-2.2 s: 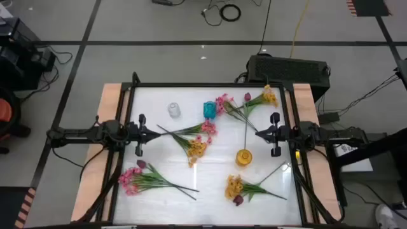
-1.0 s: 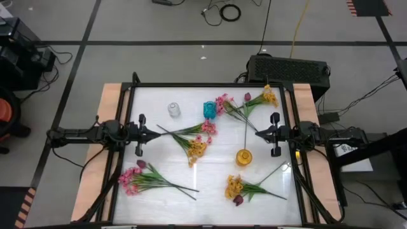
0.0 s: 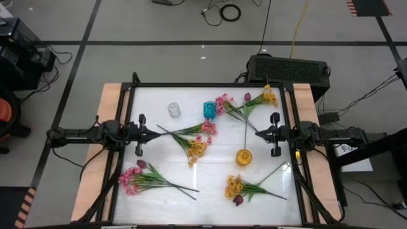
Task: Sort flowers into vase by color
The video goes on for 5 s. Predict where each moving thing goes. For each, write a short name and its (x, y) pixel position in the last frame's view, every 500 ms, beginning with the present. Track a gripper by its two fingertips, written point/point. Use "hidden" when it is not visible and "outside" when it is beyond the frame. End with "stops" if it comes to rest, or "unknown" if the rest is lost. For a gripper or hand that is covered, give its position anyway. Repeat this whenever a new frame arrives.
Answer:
robot's left gripper: (161, 136)/(161, 136) (161, 136)/(161, 136) (161, 136)/(161, 136) (161, 136)/(161, 136) (161, 136)/(161, 136) (161, 135)/(161, 136) (160, 127)/(160, 128) (159, 124)/(159, 124) (155, 114)/(156, 115) (154, 105)/(154, 106) (177, 116)/(178, 117)
robot's right gripper: (255, 133)/(255, 133) (255, 133)/(255, 133) (255, 133)/(255, 133) (255, 131)/(255, 131) (255, 131)/(255, 131) (256, 128)/(256, 128) (257, 126)/(257, 126) (269, 101)/(269, 101) (253, 110)/(253, 110) (250, 109)/(250, 109) (241, 114)/(241, 114)

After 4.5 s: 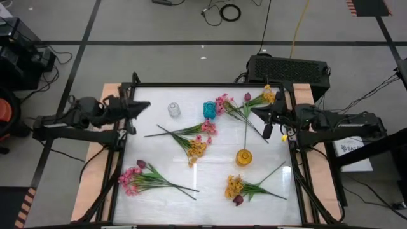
pink flower bunch: (231, 110) (231, 110) (231, 110) (231, 110) (231, 110) (231, 109) (234, 101) (238, 87) (234, 83) (223, 85) (223, 85)
robot's left gripper: (154, 105)/(154, 106) (177, 116)/(178, 117) (183, 117)/(183, 118) (182, 117)/(183, 118) (182, 117)/(183, 118) (182, 117)/(183, 118) (182, 117)/(183, 118) (183, 116)/(183, 117) (195, 118)/(195, 119) (204, 122)/(205, 124) (210, 123)/(211, 129)
robot's right gripper: (250, 109)/(250, 109) (241, 114)/(241, 114) (240, 113)/(240, 112) (242, 119)/(247, 114) (240, 119)/(245, 113) (240, 119)/(242, 116) (242, 112)/(243, 112) (247, 98)/(247, 98) (237, 99)/(237, 99) (225, 101)/(225, 100) (221, 104)/(221, 103)

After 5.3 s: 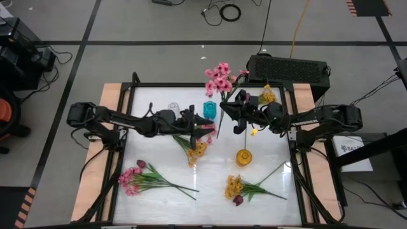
pink flower bunch: (221, 87) (217, 91) (212, 96) (210, 98) (209, 99) (206, 100) (202, 101) (199, 101) (199, 102) (199, 102) (198, 97)
robot's left gripper: (214, 123)/(214, 130) (220, 113)/(222, 125) (221, 115)/(223, 127) (220, 117)/(221, 123) (220, 120)/(220, 121) (219, 122)/(219, 122) (214, 118)/(214, 119) (214, 117)/(214, 117) (214, 117)/(214, 117) (213, 117)/(213, 119) (207, 103)/(207, 110)
robot's right gripper: (220, 104)/(220, 103) (217, 107)/(217, 107) (214, 111)/(214, 110) (213, 111)/(213, 111) (213, 112)/(213, 111) (218, 115)/(218, 108) (215, 124)/(216, 115) (211, 126)/(212, 117) (209, 125)/(209, 120) (209, 123)/(209, 123) (209, 122)/(209, 122)

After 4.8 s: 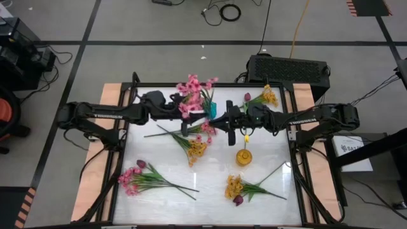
pink flower bunch: (198, 99) (198, 94) (200, 94) (198, 95) (197, 96) (194, 91) (184, 78) (165, 72) (157, 71) (155, 74) (153, 76)
robot's left gripper: (209, 109)/(209, 114) (206, 99)/(207, 106) (208, 100)/(208, 106) (209, 104)/(209, 113) (207, 94)/(209, 104) (207, 98)/(207, 99) (195, 80)/(195, 81) (170, 72)/(170, 73) (167, 76)/(167, 76) (162, 76)/(162, 77) (164, 79)/(164, 80)
robot's right gripper: (209, 123)/(209, 123) (209, 121)/(209, 121) (209, 121)/(209, 121) (209, 121)/(209, 120) (210, 119)/(210, 119) (210, 116)/(210, 114) (213, 116)/(215, 108) (216, 116)/(219, 108) (217, 117)/(219, 109) (217, 118)/(219, 109) (216, 114)/(218, 104)

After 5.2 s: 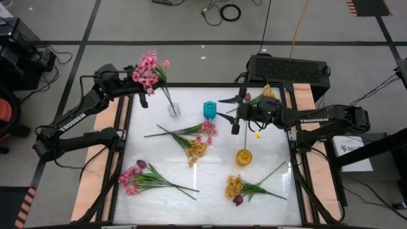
pink flower bunch: (153, 77) (157, 71) (162, 71) (162, 73) (161, 77) (163, 78) (162, 77) (161, 74) stops
robot's left gripper: (164, 81)/(165, 82) (164, 74)/(165, 75) (168, 74)/(168, 74) (167, 78)/(169, 80) (164, 82)/(168, 87) (162, 84)/(168, 92) (157, 84)/(162, 93) (149, 102)/(153, 111) (149, 110)/(152, 119) (164, 123)/(166, 133) (178, 131)/(179, 141)
robot's right gripper: (216, 112)/(218, 101) (216, 109)/(219, 98) (216, 110)/(219, 99) (216, 110)/(219, 100) (216, 110)/(219, 100) (216, 110)/(218, 100) (216, 111)/(218, 100) (216, 111)/(218, 100) (216, 111)/(218, 101) (218, 118)/(220, 108) (225, 125)/(226, 115)

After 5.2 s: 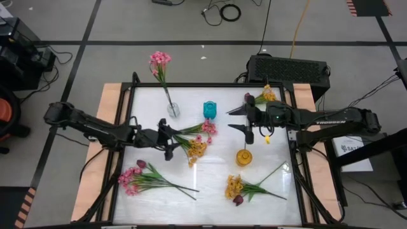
pink flower bunch: (195, 130) (195, 130) (195, 130) (195, 131) (195, 133) (194, 129) (189, 116) (185, 106) (179, 106) (174, 106) (174, 107)
robot's left gripper: (183, 133)/(185, 142) (193, 127)/(196, 136) (190, 122)/(193, 131) (195, 125)/(197, 134) (194, 131)/(195, 134) (196, 129)/(196, 129) (190, 116)/(190, 116) (180, 100)/(180, 100) (175, 98)/(175, 99) (175, 104)/(175, 104) (176, 106)/(176, 107)
robot's right gripper: (228, 125)/(229, 115) (228, 125)/(229, 115) (228, 125)/(229, 115) (228, 125)/(229, 115) (228, 125)/(229, 115) (228, 125)/(229, 115) (228, 125)/(229, 115) (217, 122)/(218, 112) (187, 121)/(189, 109) (176, 120)/(177, 107) (176, 114)/(176, 113)

